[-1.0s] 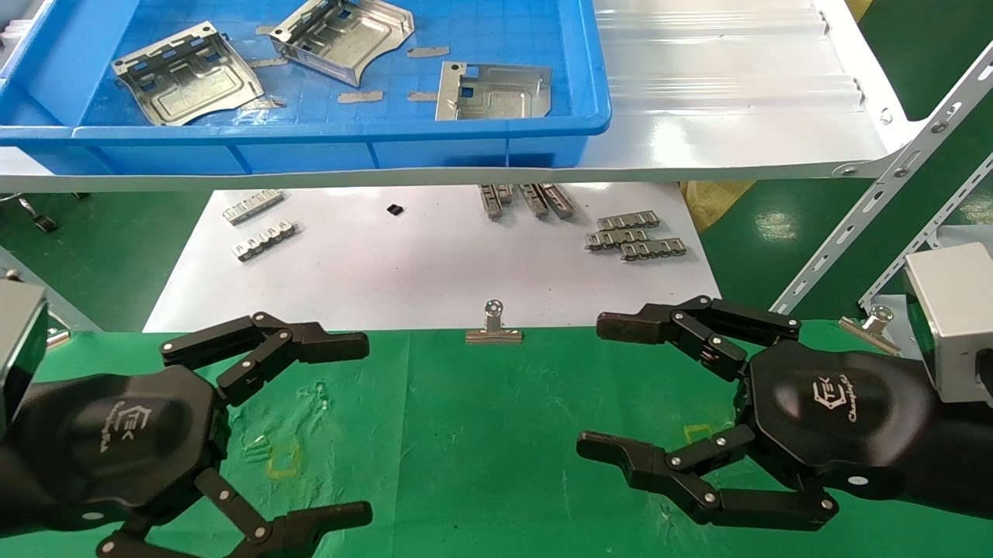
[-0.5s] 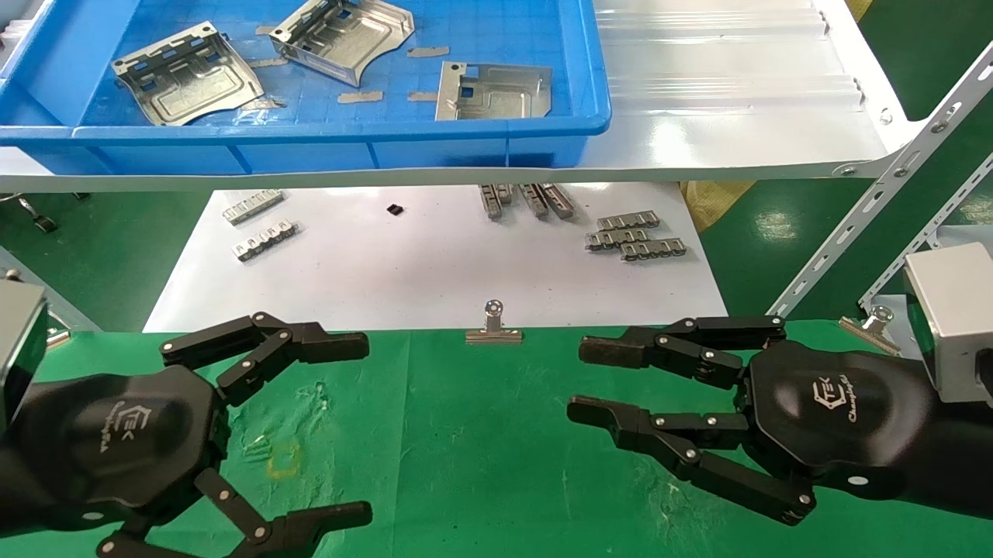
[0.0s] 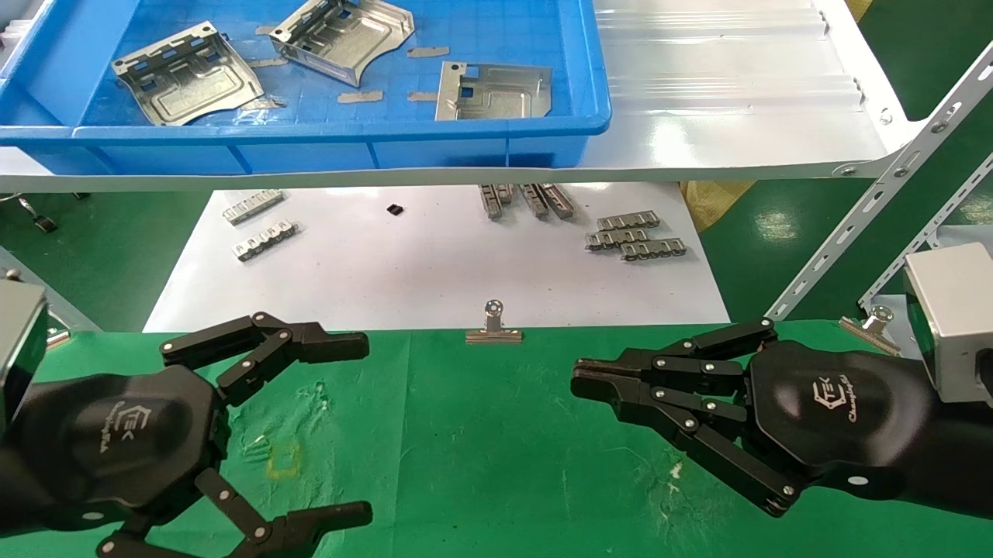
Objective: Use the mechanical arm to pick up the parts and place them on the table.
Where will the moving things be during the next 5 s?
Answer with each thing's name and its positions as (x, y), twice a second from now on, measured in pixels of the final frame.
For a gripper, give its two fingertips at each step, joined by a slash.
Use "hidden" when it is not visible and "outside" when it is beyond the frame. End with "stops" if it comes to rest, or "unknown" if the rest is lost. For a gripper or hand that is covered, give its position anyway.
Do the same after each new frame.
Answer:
stamped silver metal bracket: (344, 36) (344, 36) (344, 36) (344, 36) (344, 36) (344, 36) (358, 36) (392, 36) (395, 96) (350, 248) (305, 400)
robot's left gripper: (387, 499)/(382, 360) (387, 499)/(382, 360) (401, 382)/(387, 259) (416, 33)/outside (354, 4)/outside (349, 25)/outside (345, 21)/(325, 8) (367, 1)/outside (413, 10)/(407, 0) (386, 157)/(383, 143) (335, 395)/(336, 382)
robot's right gripper: (652, 375)/(652, 359) (651, 370)/(652, 364) (651, 370)/(652, 364) (652, 376)/(652, 359) (657, 398)/(659, 340) (670, 423)/(672, 324) (677, 433)/(678, 319) stops

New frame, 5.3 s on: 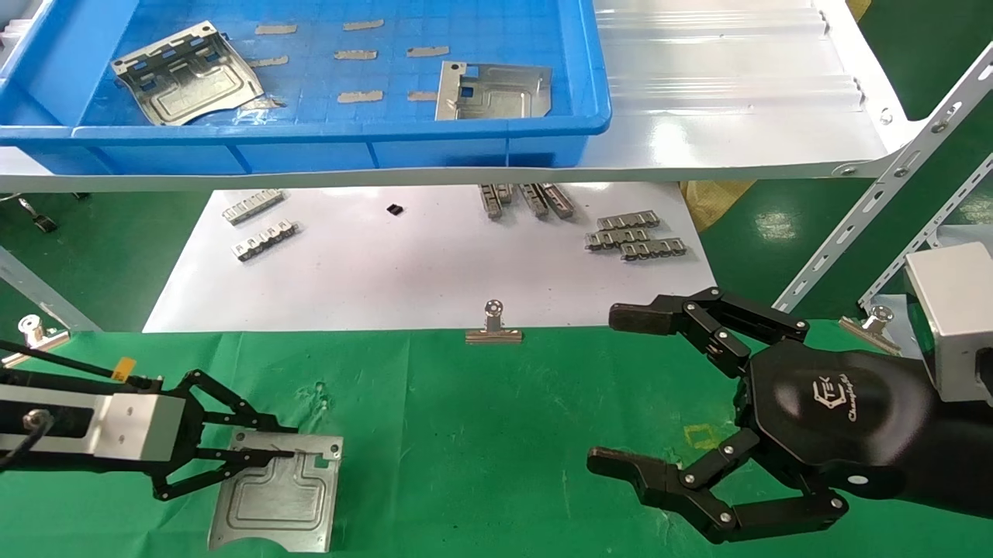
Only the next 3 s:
stamped silver metal bracket: (278, 491) (278, 480) (279, 460) stops
robot's left gripper: (306, 440)/(308, 428) (298, 434)/(300, 423) (303, 400)/(304, 381) (314, 368)/(306, 326) (327, 380)/(314, 313) (353, 387)/(338, 307) (371, 403)/(357, 311)

